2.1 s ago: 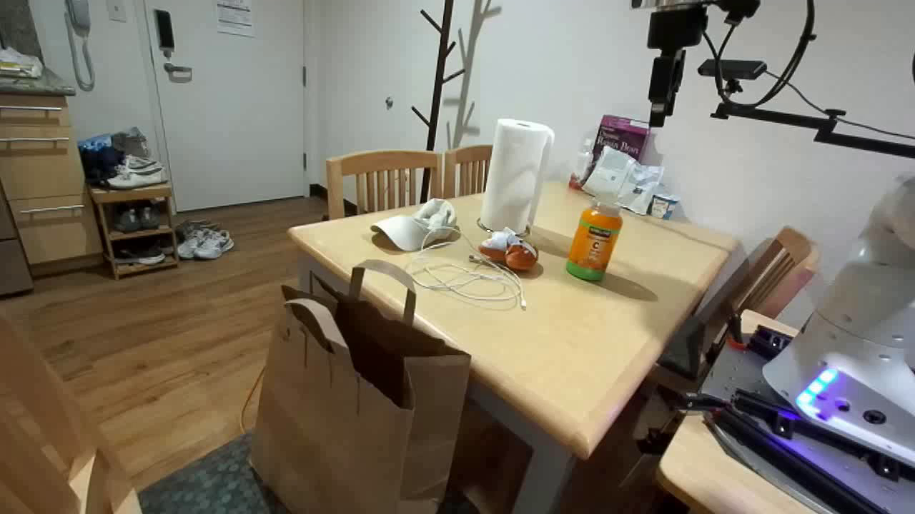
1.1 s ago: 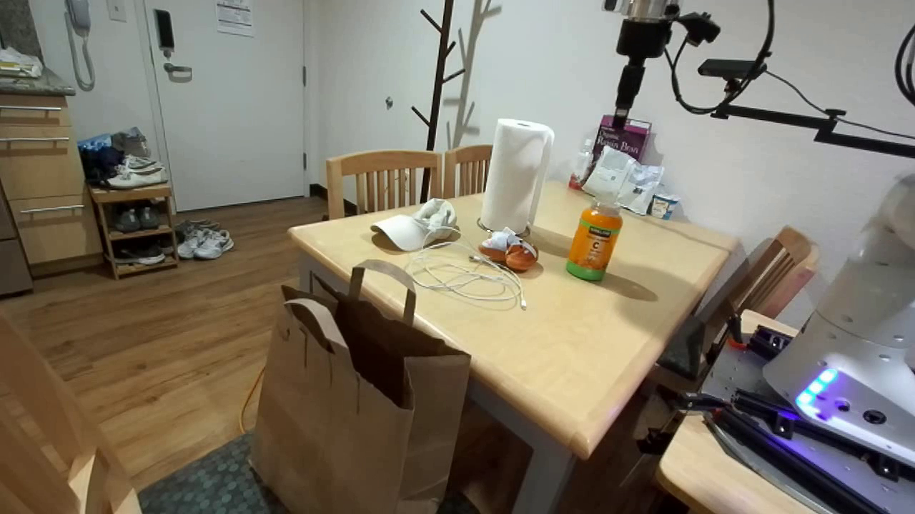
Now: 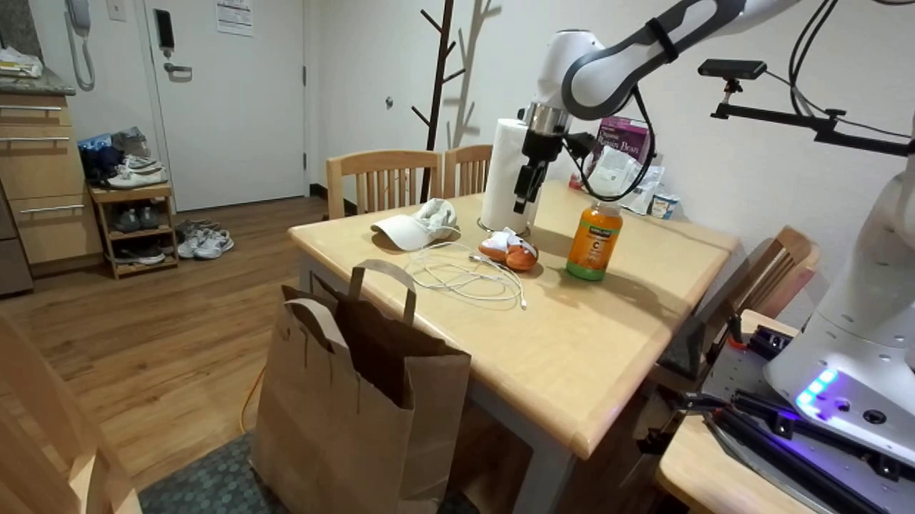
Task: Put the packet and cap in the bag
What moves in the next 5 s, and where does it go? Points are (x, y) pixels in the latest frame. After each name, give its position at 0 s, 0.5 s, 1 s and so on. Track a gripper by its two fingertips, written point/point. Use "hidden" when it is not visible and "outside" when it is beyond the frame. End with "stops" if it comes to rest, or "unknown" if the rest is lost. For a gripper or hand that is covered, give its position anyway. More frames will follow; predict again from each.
orange and white packet: (509, 250) (509, 250) (509, 251) (505, 245) (502, 238) (499, 224) (501, 182) (484, 168) (458, 181) (435, 204) (412, 227)
gripper: (530, 202)/(518, 212) (521, 224)/(509, 235) (520, 233)/(509, 244) (519, 238)/(508, 249) (517, 246)/(508, 255) (503, 221)/(499, 225) (508, 181)/(507, 183) (486, 162)/(486, 164) (455, 177)/(456, 179) (445, 176)/(447, 178) (416, 213)/(420, 215)

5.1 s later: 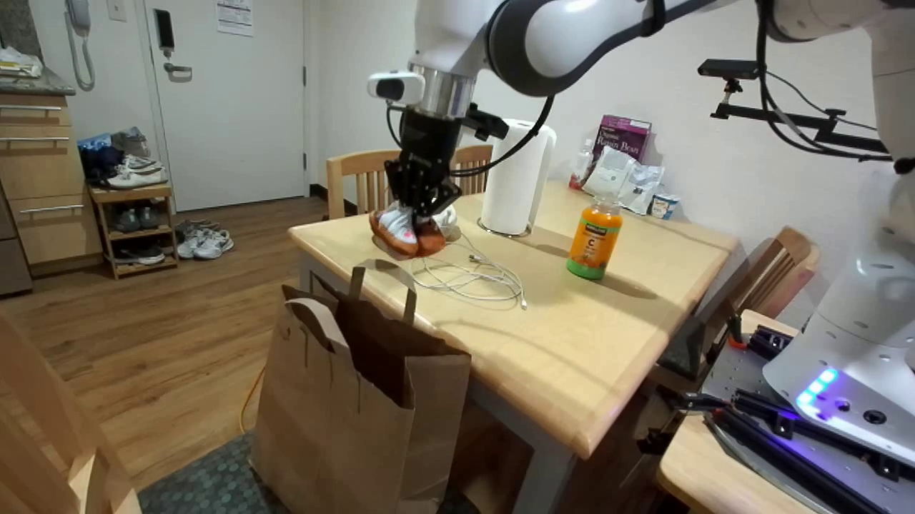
orange and white packet: (406, 233) (403, 269) (391, 245) (385, 226) (383, 220) (399, 265) (418, 281) (433, 288) (435, 295) (431, 301) (425, 327)
gripper: (409, 230)/(413, 233) (405, 299)/(411, 301) (396, 242)/(402, 243) (385, 175)/(392, 177) (388, 214)/(395, 215) (399, 264)/(407, 263) (409, 274)/(417, 272) (431, 290)/(438, 286) (430, 293)/(436, 289) (422, 299)/(427, 295) (419, 321)/(422, 316)

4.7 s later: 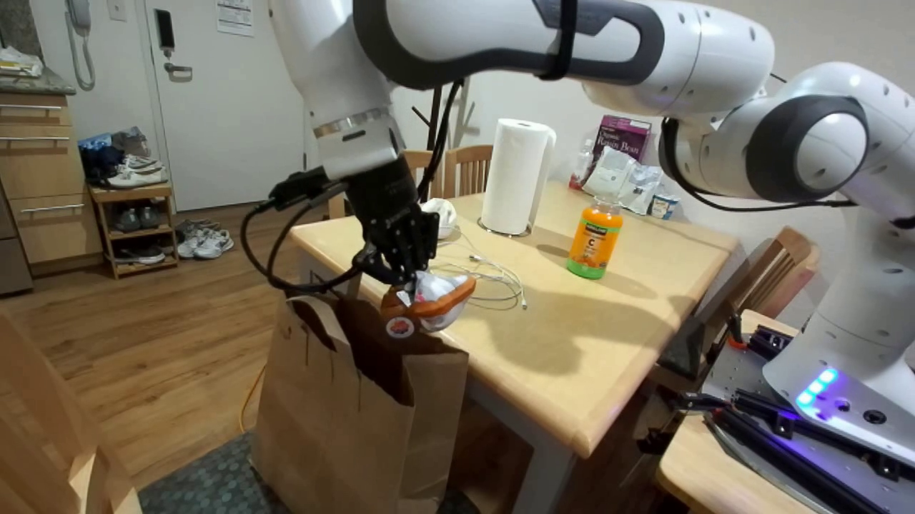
orange and white packet: (427, 303) (423, 339) (421, 338) (424, 309) (433, 307) hidden hidden hidden hidden hidden hidden
brown paper bag: (359, 407) (359, 414) (376, 423) (374, 418) stops
gripper: (420, 302)/(425, 298) (418, 338)/(421, 333) (415, 337)/(418, 331) (413, 308)/(424, 292) (406, 305)/(430, 271) (401, 310)/(430, 272) (386, 255)/(431, 225) (391, 175)/(442, 161) (401, 164)/(448, 148) (396, 149)/(440, 140) (393, 150)/(434, 151)

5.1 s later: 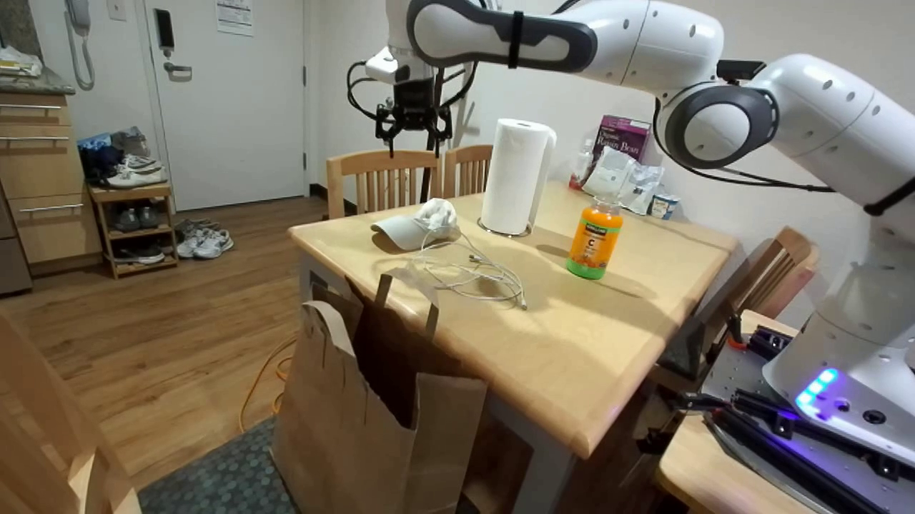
white baseball cap: (417, 226) (417, 226) (417, 226) (417, 226) (417, 226) hidden hidden hidden hidden (375, 191) (347, 158)
gripper: (394, 155)/(435, 155) (399, 223)/(437, 210) (399, 237)/(437, 220) (395, 230)/(429, 209) (388, 236)/(422, 213) (382, 240)/(413, 215) (390, 230)/(418, 205) (399, 238)/(427, 213) (411, 239)/(426, 225) (410, 214)/(412, 212) (375, 151)/(379, 149)

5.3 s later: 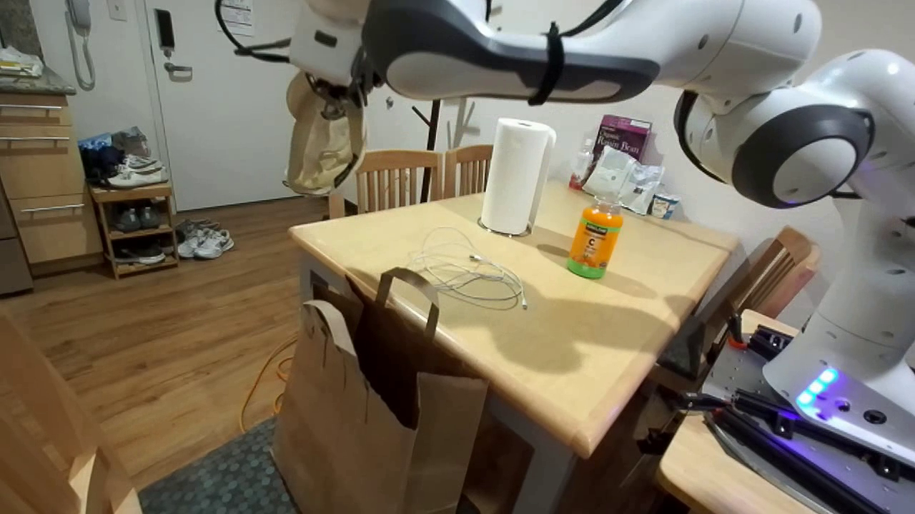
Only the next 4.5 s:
white baseball cap: (325, 131) (311, 134) (340, 136) (367, 139) (373, 149) (398, 150) (405, 196) (392, 248) hidden hidden
gripper: (357, 104)/(362, 102) (348, 99)/(353, 98) (396, 84)/(401, 82) (406, 94)/(412, 91) (410, 106)/(416, 104) (456, 81)/(462, 78) (451, 133)/(457, 129) (421, 202)/(426, 198) (369, 273)/(381, 265) (396, 222)/(441, 199)

